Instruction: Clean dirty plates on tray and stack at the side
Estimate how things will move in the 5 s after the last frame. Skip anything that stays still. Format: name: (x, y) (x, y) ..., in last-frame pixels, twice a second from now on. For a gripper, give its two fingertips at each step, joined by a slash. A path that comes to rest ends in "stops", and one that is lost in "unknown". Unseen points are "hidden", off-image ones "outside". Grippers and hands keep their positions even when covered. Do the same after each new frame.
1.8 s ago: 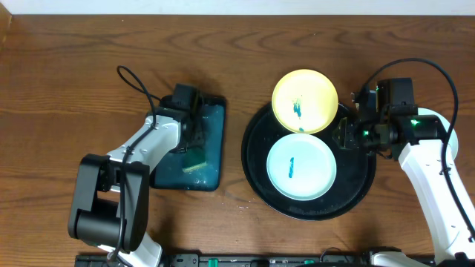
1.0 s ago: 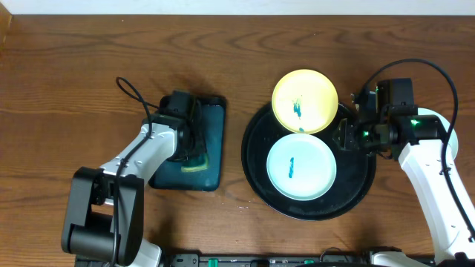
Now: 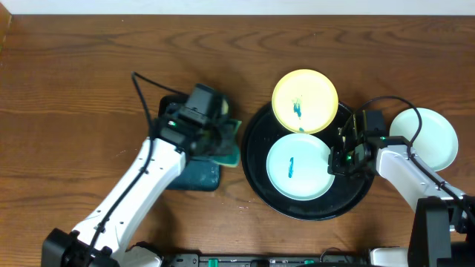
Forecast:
green and yellow sponge: (227, 144) (280, 157) (288, 166) (282, 164) (300, 164) (291, 157) (282, 153) (293, 167) (285, 167) (278, 155) (263, 141)
light blue plate: (301, 167) (299, 165) (299, 165) (296, 164) (296, 164) (294, 163) (291, 162) (291, 163) (291, 163) (288, 160) (287, 159)
robot's left gripper: (225, 141)/(227, 141) (279, 148)/(280, 148) (295, 165)/(297, 165) (277, 156)/(278, 156) (307, 160)/(308, 160) (283, 155)/(285, 155) (267, 146)/(268, 146) (302, 164)/(304, 165) (285, 168)/(286, 168) (258, 142)/(259, 143) (247, 133)/(248, 134)
robot's right gripper: (331, 167)/(331, 167) (330, 166)/(330, 166) (329, 166)/(329, 166) (328, 168)/(328, 168) (327, 168)/(327, 168) (326, 167)/(326, 167) (323, 167)/(323, 167) (324, 166)/(324, 166) (324, 166)/(324, 166) (320, 166)/(320, 166) (318, 165)/(318, 165)

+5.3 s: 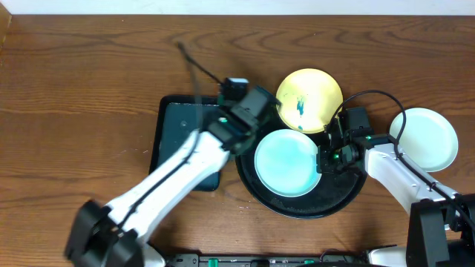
green and yellow sponge: (237, 130) (189, 153) (189, 163) stops
light blue plate: (288, 162) (293, 165) (303, 150) (303, 138) (301, 136) (298, 139) (299, 138) (301, 137) (309, 135) (327, 130) (389, 114)
robot's left gripper: (226, 115)/(228, 115) (183, 141)/(186, 140) (174, 149)/(200, 145) (169, 137)/(199, 132) stops
robot's right gripper: (322, 165)/(322, 165) (326, 166)/(326, 166) (338, 143)/(338, 143) (335, 127)/(335, 127) (325, 127)/(325, 127) (318, 129)/(318, 129) (320, 126)/(320, 126) (321, 126)/(321, 126) (321, 126)/(321, 126) (357, 119)/(357, 119) (430, 129)/(430, 129)

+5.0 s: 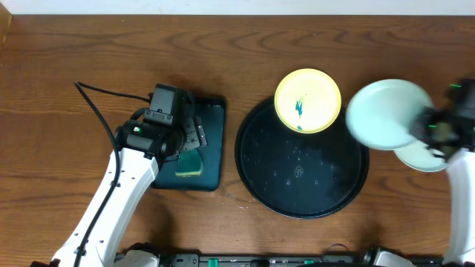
light blue plate: (389, 114) (433, 140) (424, 139) stops
yellow plate: (307, 101) (307, 101) (307, 101) (307, 101) (307, 103) (306, 119) (304, 143) (300, 146) stops
robot's left gripper: (168, 138)/(199, 132) (168, 138)/(199, 132) (168, 138)/(199, 132) (168, 138)/(199, 132) (168, 138)/(199, 132) (168, 138)/(199, 132) (168, 138)/(199, 132) (166, 143)/(195, 138) (194, 165)/(196, 164) (188, 161)/(202, 159) (187, 148)/(190, 148)
robot's right gripper: (430, 129)/(430, 129) (464, 164)/(464, 164) (421, 106)/(434, 119) (346, 91)/(364, 91) (337, 100)/(338, 100) (344, 116)/(344, 116) (334, 152)/(334, 152) (326, 135)/(339, 134) (326, 131)/(338, 131) stops

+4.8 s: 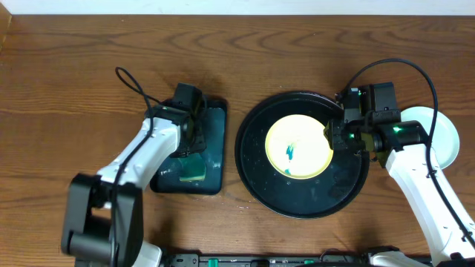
green and yellow sponge: (192, 168) (193, 168) (194, 168) (201, 149) (209, 131) (268, 133) (273, 138) (278, 143) (295, 148) (302, 156) (285, 147)
robot's left gripper: (181, 146)/(195, 145) (182, 149)/(194, 148) (181, 151)/(196, 149) (191, 158)/(192, 158) (205, 124)/(207, 123) (267, 128)/(268, 129) (299, 146)/(301, 146) (271, 141)/(273, 142) (295, 138)/(297, 138) (305, 154)/(307, 154) (267, 137)/(268, 138)
robot's right gripper: (326, 132)/(338, 131) (326, 132)/(337, 131) (326, 132)/(337, 132) (329, 134)/(341, 134) (333, 140)/(345, 142) (328, 148)/(328, 148) (328, 149)/(328, 149) (327, 150)/(327, 150) stops

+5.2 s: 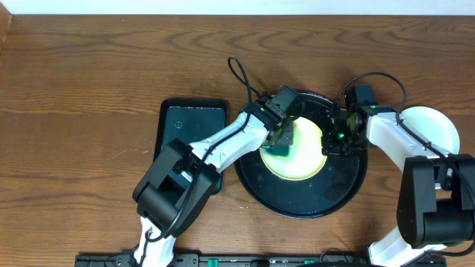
green and yellow sponge: (278, 142) (305, 147) (275, 151) (285, 144) (236, 140) (202, 144) (193, 148) stops
yellow plate: (294, 148) (294, 148) (289, 154) (286, 152) (288, 152) (298, 142) (309, 129) (305, 131) (306, 131) (309, 139) (310, 140)
robot's left gripper: (278, 135)/(279, 135) (307, 143)/(308, 143) (267, 144)/(269, 145) (254, 139)/(256, 140) (212, 113)/(217, 114) (186, 143)/(191, 142) (179, 135)/(203, 133) (171, 131)/(203, 127) stops
robot's right gripper: (325, 151)/(325, 151) (325, 152)/(325, 152) (321, 153)/(321, 153) (318, 152)/(318, 152) (319, 149)/(320, 149) (331, 144)/(331, 144) (345, 117)/(345, 117) (336, 117)/(336, 117) (328, 119)/(328, 119) (321, 122)/(321, 122) (323, 121)/(323, 121)

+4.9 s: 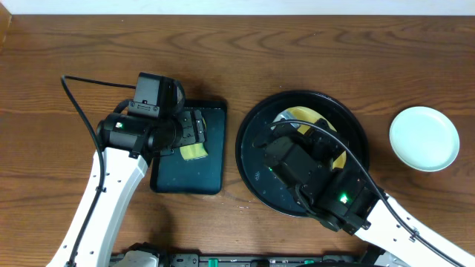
yellow plate: (310, 140) (310, 140) (310, 139) (310, 136) (312, 134) (329, 134) (372, 135) (414, 135) (422, 135) stops
robot's right gripper: (323, 121)/(323, 121) (323, 121)/(323, 121) (323, 121)/(323, 121) (328, 119)/(328, 119) (328, 119)/(328, 119) (359, 118)/(359, 118) (449, 132)/(449, 132) (450, 149)/(456, 157) (397, 105)/(411, 111) (326, 136)/(340, 135) (321, 140)/(333, 138)

